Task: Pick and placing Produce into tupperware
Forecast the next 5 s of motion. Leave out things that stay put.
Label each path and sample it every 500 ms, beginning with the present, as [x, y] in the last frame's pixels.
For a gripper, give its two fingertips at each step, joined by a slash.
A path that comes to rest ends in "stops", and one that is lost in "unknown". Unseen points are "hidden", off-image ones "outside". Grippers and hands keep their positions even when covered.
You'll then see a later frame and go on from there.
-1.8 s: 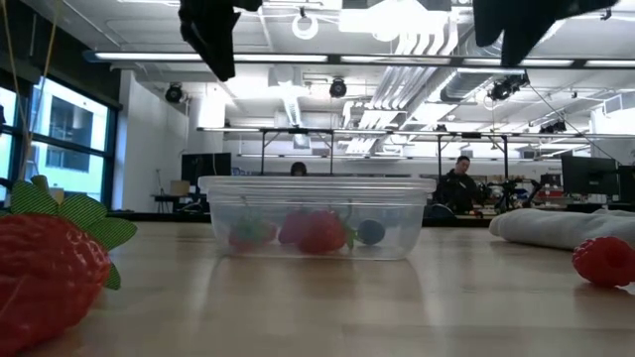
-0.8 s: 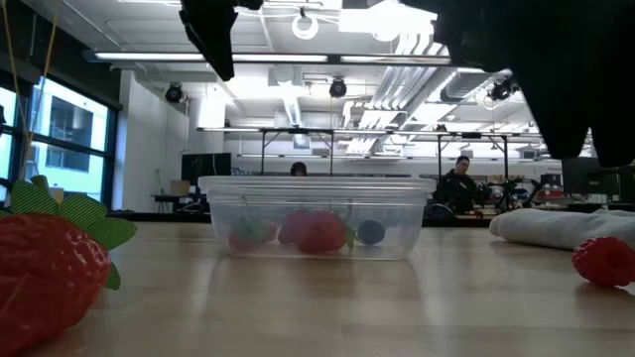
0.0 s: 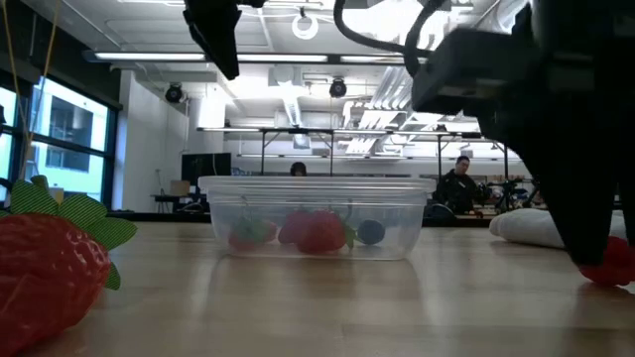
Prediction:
red raspberry: [607, 262] [592, 260] [490, 250] [489, 250] [488, 250] [491, 251] [498, 251] [480, 184] [437, 101] [369, 150] [337, 234]
robot's right gripper: [594, 267]/outside [582, 277]/[618, 281] [539, 202]/[539, 202] [490, 182]/[519, 188] [476, 212]/[519, 221] [469, 246]/[514, 257] [479, 257]/[517, 265] [495, 250]/[504, 252] [411, 94]/[418, 98] [366, 140]/[382, 148] [362, 147]/[381, 158]

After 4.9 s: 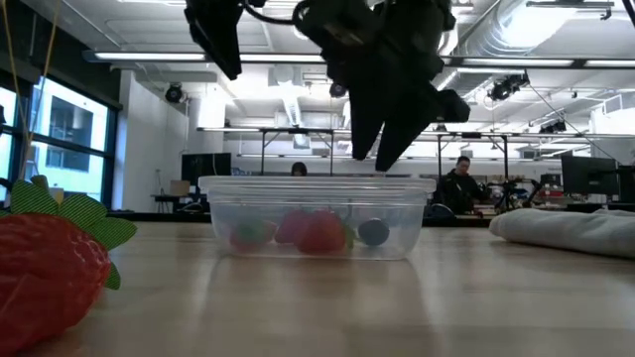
dark red cherry with stem: hidden hidden hidden hidden hidden hidden hidden hidden [215, 106] [282, 131] [294, 169]
robot's left gripper: [232, 64]/[236, 58] [199, 71]/[207, 57] [140, 119]/[172, 89] [35, 174]/[49, 134] [87, 202]/[147, 173] [61, 253]/[118, 233] [66, 253]/[71, 252] [85, 237]/[85, 237] [219, 81]/[219, 81] [330, 97]/[330, 97] [335, 142]/[335, 142]
robot's right gripper: [360, 160]/[379, 170] [418, 115]/[428, 120] [420, 83]/[427, 87] [419, 88]/[425, 91] [421, 89]/[426, 91] [427, 90]/[430, 92] [429, 91]/[432, 93] [430, 91]/[433, 93] [430, 91]/[433, 93] [434, 73]/[439, 76] [435, 64]/[441, 68]

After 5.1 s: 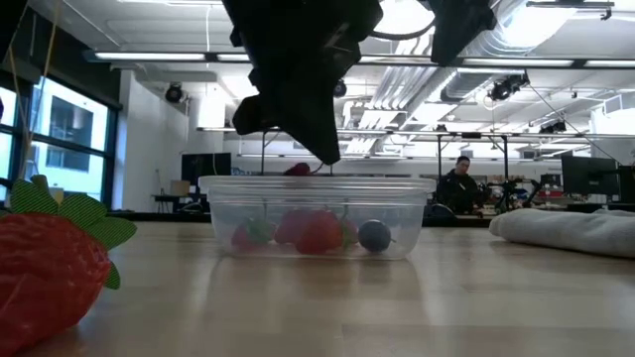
dark red cherry with stem: [297, 177] [289, 203] [280, 229] [279, 234] stops
robot's left gripper: [332, 143]/[333, 143] [298, 145]/[315, 129] [216, 96]/[240, 55] [112, 104]/[158, 60] [39, 114]/[90, 59] [43, 116]/[96, 56] [2, 176]/[40, 118] [52, 181]/[87, 137] [18, 169]/[35, 144] outside outside

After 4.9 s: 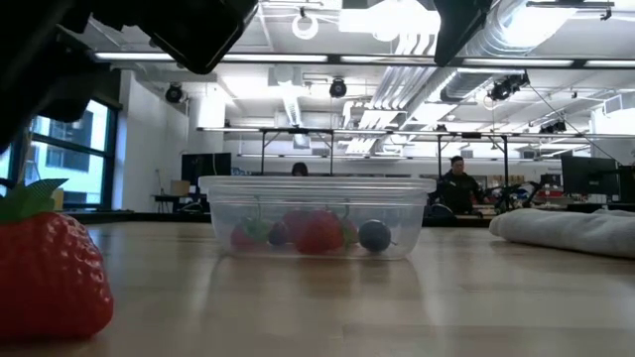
red strawberry with green leaves: [36, 270] [36, 270] [40, 268] [45, 267] [50, 266] [210, 167] [338, 119] [365, 162] [365, 224] stops
robot's left gripper: outside outside outside outside outside [145, 85]/[145, 84] [315, 91]/[315, 91] [330, 137]/[330, 137] [333, 144]/[337, 140] [321, 78]/[326, 69] [262, 53]/[262, 52]
robot's right gripper: [438, 64]/[441, 67] [438, 64]/[441, 68] [439, 65]/[442, 68] [442, 66]/[445, 69] [442, 66]/[445, 69] [442, 66]/[445, 69] [438, 65]/[442, 68] [433, 64]/[440, 67] [432, 63]/[439, 67] [455, 25]/[456, 26] outside

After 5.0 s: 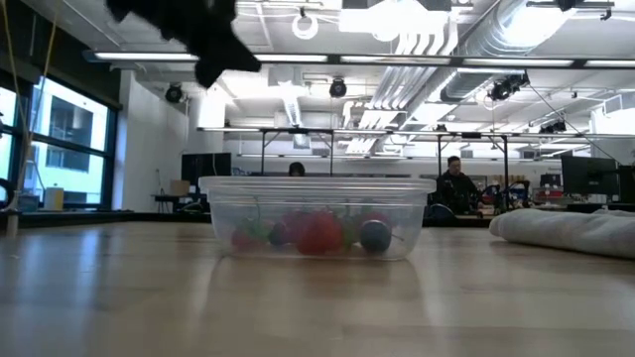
robot's left gripper: [262, 53]/[262, 52] [208, 65]/[208, 65] [177, 107]/[177, 107] [164, 111]/[164, 111] [159, 21]/[159, 21] [170, 60]/[170, 60] [173, 112]/[173, 112] [168, 125]/[168, 125] [168, 126]/[168, 126] [167, 81]/[167, 81] [164, 61]/[164, 61]
robot's right gripper: outside [513, 4]/[513, 4] [500, 51]/[500, 51] [502, 90]/[502, 90] [501, 85]/[501, 85] [491, 74]/[491, 74] [487, 86]/[487, 86] [488, 120]/[488, 120] [488, 120]/[488, 120] [493, 98]/[493, 98] [492, 89]/[492, 89]

